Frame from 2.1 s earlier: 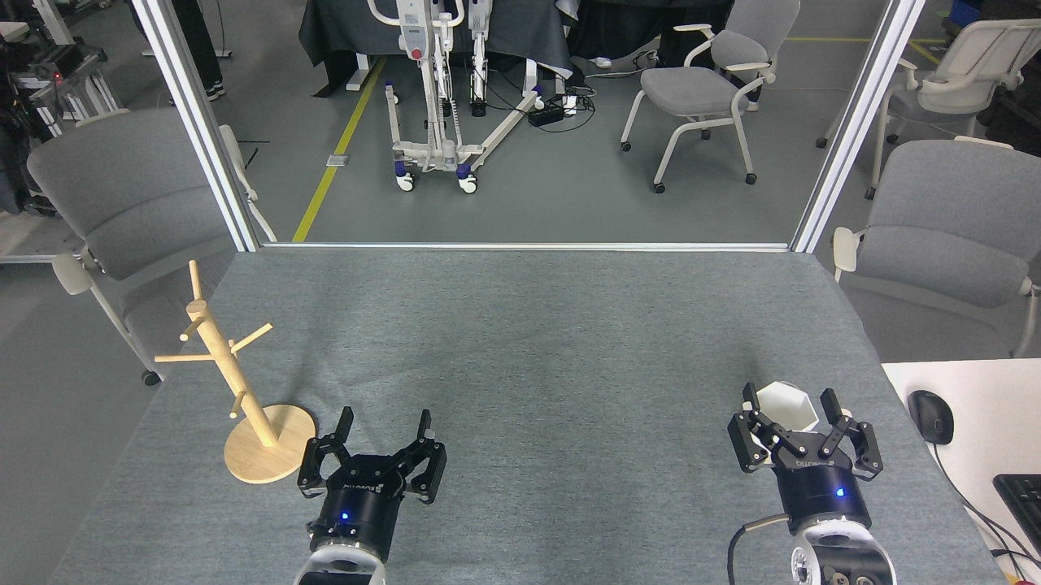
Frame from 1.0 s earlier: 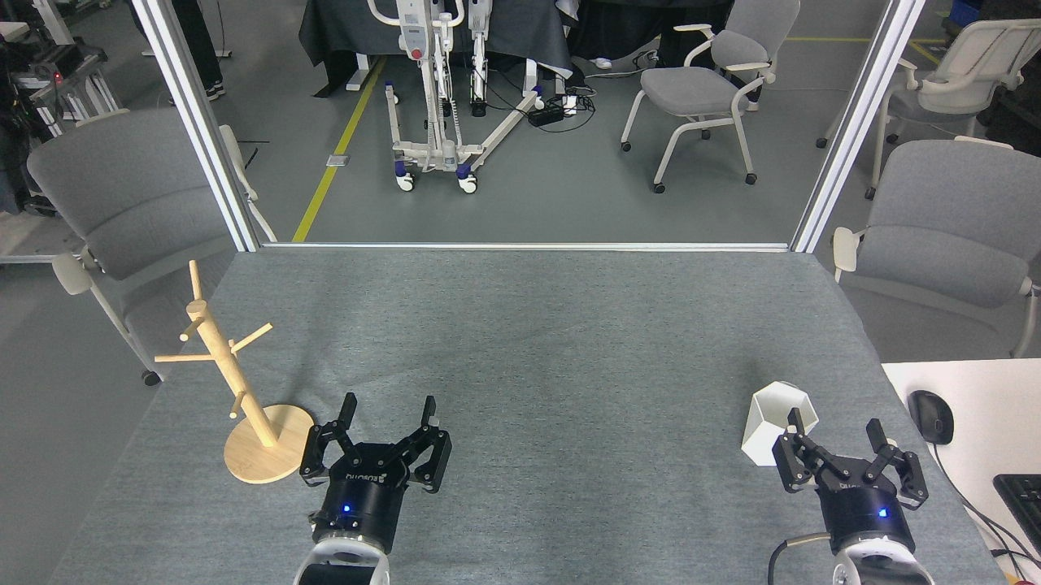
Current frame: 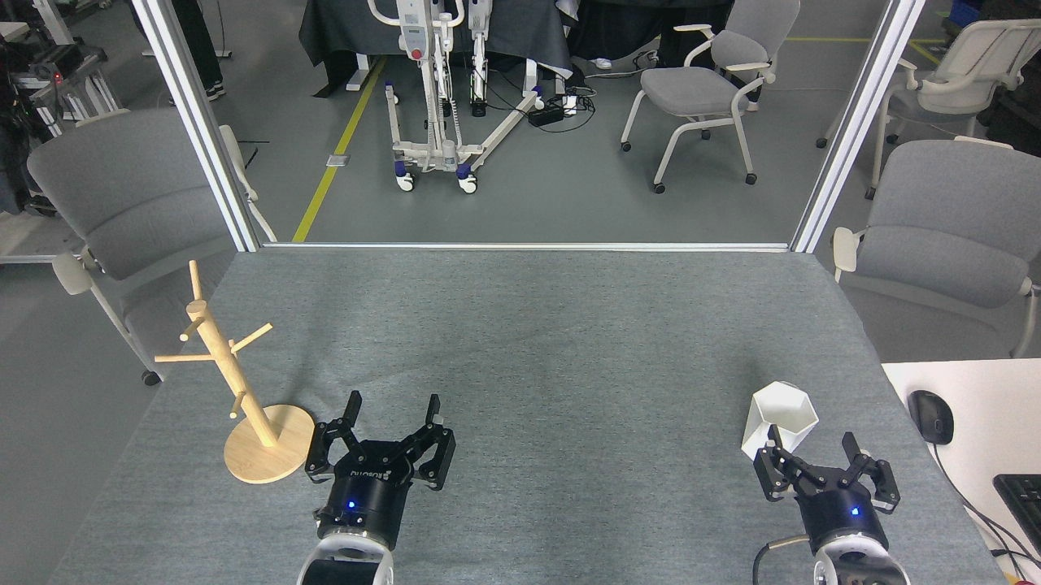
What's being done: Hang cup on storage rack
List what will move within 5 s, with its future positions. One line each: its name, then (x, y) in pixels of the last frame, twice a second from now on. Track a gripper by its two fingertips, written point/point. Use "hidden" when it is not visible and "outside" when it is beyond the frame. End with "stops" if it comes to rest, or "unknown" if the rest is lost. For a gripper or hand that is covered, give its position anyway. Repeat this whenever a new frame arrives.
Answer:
white hexagonal cup: (778, 422) (778, 422) (778, 422) (778, 422) (778, 422) (778, 422) (777, 421) (780, 406) (781, 353) (747, 284) (677, 296)
robot's left gripper: (363, 391)/(435, 395) (365, 394)/(436, 397) (365, 394)/(436, 397) (365, 395)/(436, 398) (365, 396)/(436, 399) (366, 396)/(437, 399) (366, 397)/(437, 400) (366, 398)/(436, 401) (374, 402)/(444, 410) (516, 465)/(578, 513) (563, 372)/(620, 419)
robot's right gripper: (847, 438)/(778, 432) (830, 437)/(763, 433) (824, 427)/(758, 422) (822, 420)/(758, 414) (822, 415)/(758, 410) (815, 414)/(752, 409) (810, 408)/(750, 403) (778, 400)/(773, 399) (799, 330)/(793, 329) (752, 250)/(743, 247) (687, 282)/(678, 279)

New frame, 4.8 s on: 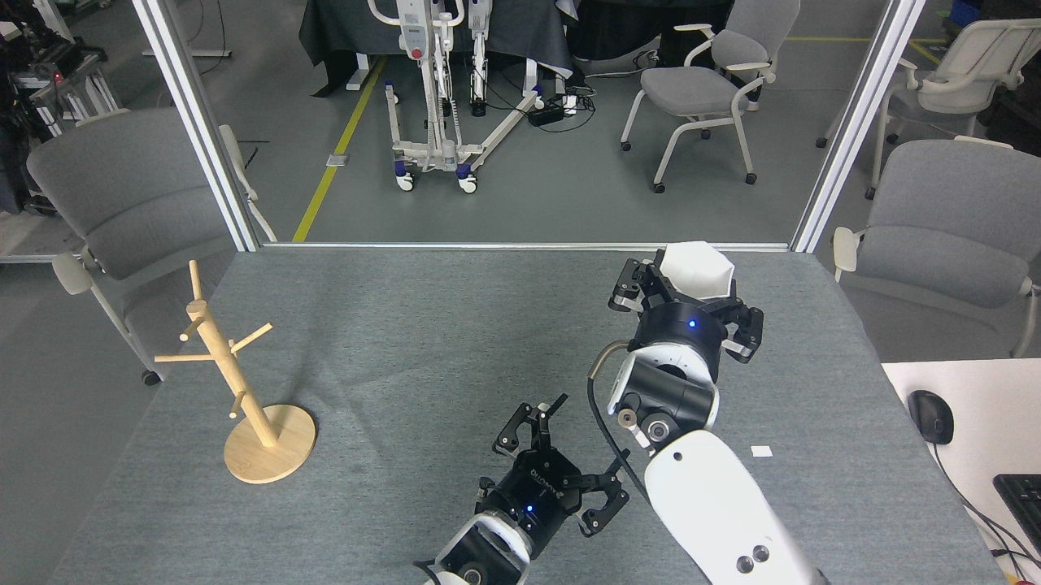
white hexagonal cup: (691, 286) (649, 317) (613, 344) (593, 355) (587, 358) (582, 368) (578, 397) (435, 482) (177, 535) (70, 446) (88, 380)
robot's left gripper: (572, 403)/(628, 454) (575, 365)/(629, 416) (587, 342)/(639, 392) (611, 370)/(611, 370) (603, 373)/(603, 373) (600, 374)/(600, 374) (595, 405)/(595, 405) (466, 495)/(466, 495) (207, 538)/(207, 538) (93, 451)/(93, 451) (106, 385)/(106, 385)
robot's right gripper: (705, 271)/(696, 268) (662, 302)/(652, 299) (618, 335)/(609, 332) (594, 345)/(587, 344) (622, 363)/(551, 347) (623, 335)/(549, 322) (657, 273)/(580, 254) (800, 304)/(732, 297) (814, 402)/(742, 402) stops

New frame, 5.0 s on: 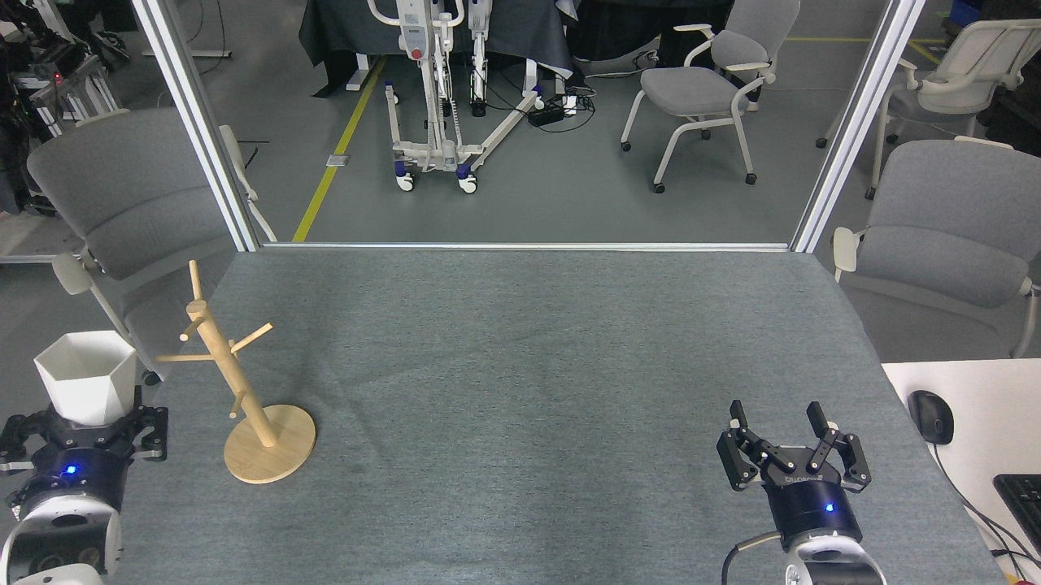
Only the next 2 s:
white hexagonal cup: (89, 377) (143, 375) (169, 382) (190, 391) (194, 399)
robot's left gripper: (110, 385)/(110, 385) (157, 384)/(157, 384) (149, 390)/(211, 397) (161, 411)/(235, 420) (226, 448)/(294, 453)

